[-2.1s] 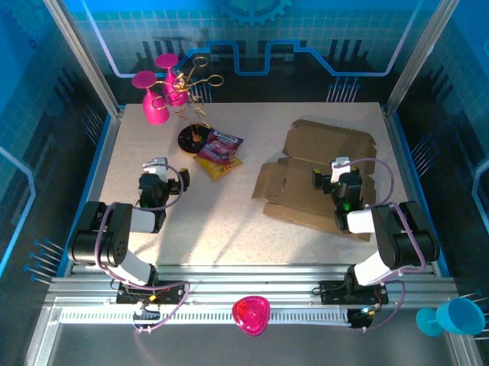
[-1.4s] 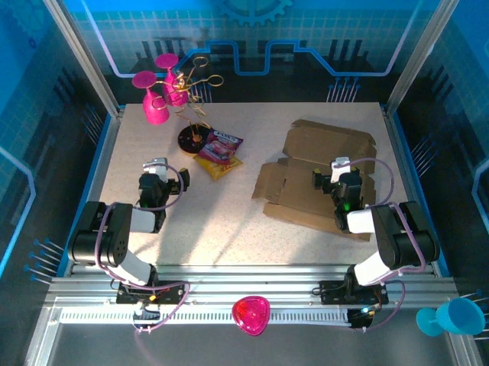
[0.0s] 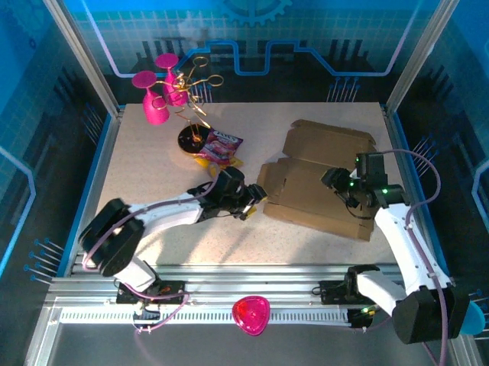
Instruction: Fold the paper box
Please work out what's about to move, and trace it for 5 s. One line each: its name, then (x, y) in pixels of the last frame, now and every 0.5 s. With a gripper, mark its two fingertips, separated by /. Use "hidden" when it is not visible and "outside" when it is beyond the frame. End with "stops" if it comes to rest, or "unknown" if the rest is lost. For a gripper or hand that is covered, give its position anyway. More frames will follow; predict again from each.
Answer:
brown cardboard box: (319, 179) (319, 179) (319, 177) (318, 170) (319, 163) (316, 155) (315, 145) (315, 136) (292, 159) stops
robot's left gripper: (255, 209)/(265, 198) (264, 209)/(270, 198) (268, 195)/(268, 195) (271, 185)/(271, 185) (271, 182)/(271, 182) (268, 182)/(269, 177) (231, 136)/(238, 121) (203, 141)/(212, 129) (199, 149)/(206, 139) (236, 116)/(244, 106) (246, 115)/(256, 105)
robot's right gripper: (325, 179)/(337, 191) (323, 188)/(333, 202) (323, 192)/(333, 205) (318, 210)/(325, 228) (321, 199)/(323, 213) (326, 186)/(326, 187) (339, 129)/(339, 129) (345, 96)/(344, 96) (300, 111)/(300, 111) stops

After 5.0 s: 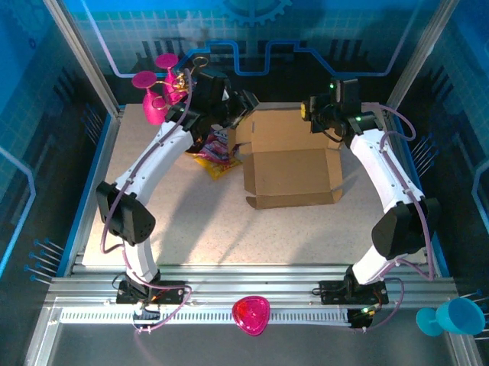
brown cardboard box: (290, 157) (288, 159) (286, 161) (287, 164) (290, 165) (292, 165) (293, 163) (296, 160) (300, 156) (301, 156) (303, 160)
robot's left gripper: (246, 115)/(256, 105) (253, 119)/(261, 110) (259, 117)/(259, 117) (259, 125)/(259, 125) (258, 126)/(258, 125) (258, 126)/(258, 126) (257, 125)/(257, 125) (209, 125)/(212, 120) (220, 147)/(221, 145) (223, 145)/(224, 143) (237, 169)/(239, 166)
robot's right gripper: (303, 109)/(303, 109) (302, 113)/(302, 113) (301, 117)/(301, 117) (302, 120)/(301, 133) (296, 122)/(295, 131) (297, 118)/(296, 123) (296, 120)/(296, 120) (314, 102)/(314, 103) (316, 108)/(315, 108) (321, 106)/(321, 107) (325, 111)/(325, 112)

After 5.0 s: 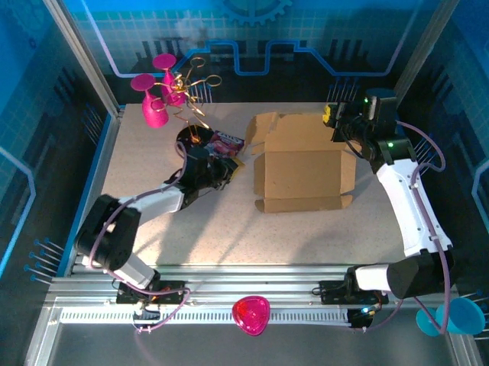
brown cardboard box: (303, 160) (302, 161) (301, 162) (303, 170) (304, 176) (303, 167) (303, 167) (305, 167) (311, 169) (314, 171) (315, 170)
robot's left gripper: (237, 169)/(238, 166) (253, 158)/(255, 149) (255, 164)/(259, 154) (256, 175)/(262, 166) (244, 192)/(252, 182) (224, 188)/(232, 179) (220, 169)/(227, 163) (235, 154)/(243, 152) (243, 157)/(254, 158) (247, 163)/(257, 165) (252, 164)/(260, 166)
robot's right gripper: (325, 111)/(325, 111) (326, 111)/(326, 112) (323, 111)/(323, 112) (319, 117)/(319, 118) (311, 123)/(311, 123) (302, 117)/(302, 117) (300, 129)/(300, 130) (300, 127)/(300, 128) stops

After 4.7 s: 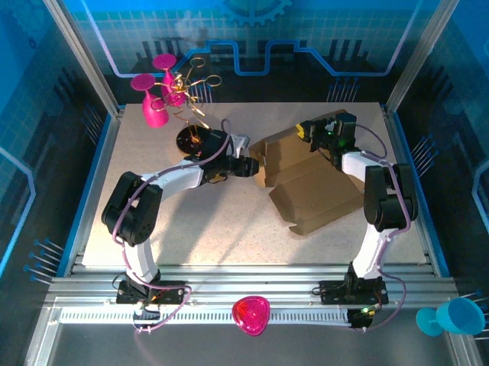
brown cardboard box: (315, 172) (315, 169) (315, 167) (315, 167) (315, 166) (315, 166) (316, 165) (316, 165) (316, 165) (311, 167) (298, 172)
robot's left gripper: (249, 166)/(259, 167) (256, 165)/(265, 167) (259, 161)/(269, 163) (263, 159)/(273, 161) (265, 157)/(276, 159) (263, 153)/(273, 154) (267, 151)/(268, 151) (266, 152)/(267, 152) (265, 153)/(271, 152) (264, 155)/(265, 155) (249, 160)/(250, 160)
robot's right gripper: (297, 126)/(297, 127) (297, 125)/(297, 125) (297, 123)/(297, 123) (299, 126)/(299, 126) (301, 125)/(301, 126) (303, 125)/(303, 126) (306, 124)/(306, 124) (306, 124)/(305, 124) (306, 124)/(306, 124) (307, 125)/(305, 128) (320, 116)/(315, 131)

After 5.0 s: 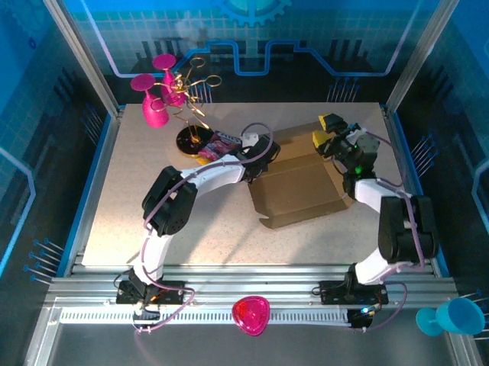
brown cardboard box: (298, 172) (287, 177) (283, 180) (284, 179) (285, 176) (286, 172) (288, 165) (289, 160) (290, 156) (291, 154) (292, 152)
robot's left gripper: (249, 160)/(250, 160) (240, 156)/(241, 156) (236, 157)/(237, 157) (238, 155)/(239, 155) (238, 152)/(239, 152) (238, 149)/(238, 149) (238, 140)/(239, 140) (237, 136)/(238, 136) (237, 133)/(238, 133) stops
robot's right gripper: (320, 117)/(315, 131) (337, 112)/(338, 122) (322, 131)/(329, 141) (324, 123)/(333, 132) (322, 124)/(331, 133) (322, 120)/(323, 121) (332, 108)/(337, 119) (339, 125)/(343, 133) (344, 138)/(348, 144) (350, 137)/(352, 141) (328, 135)/(329, 138)

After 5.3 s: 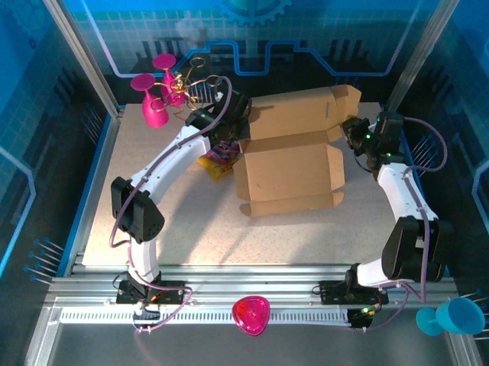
brown cardboard box: (293, 151) (291, 150) (290, 149) (290, 150) (288, 150) (286, 151) (287, 153) (288, 150) (286, 152) (283, 154) (280, 151)
robot's right gripper: (343, 124)/(344, 129) (337, 127)/(340, 134) (328, 121)/(331, 129) (320, 125)/(324, 134) (335, 108)/(342, 116) (351, 101)/(362, 107) (338, 118)/(350, 119) (339, 117)/(339, 117) (322, 124)/(323, 124) (321, 114)/(338, 112) (360, 90)/(366, 94)

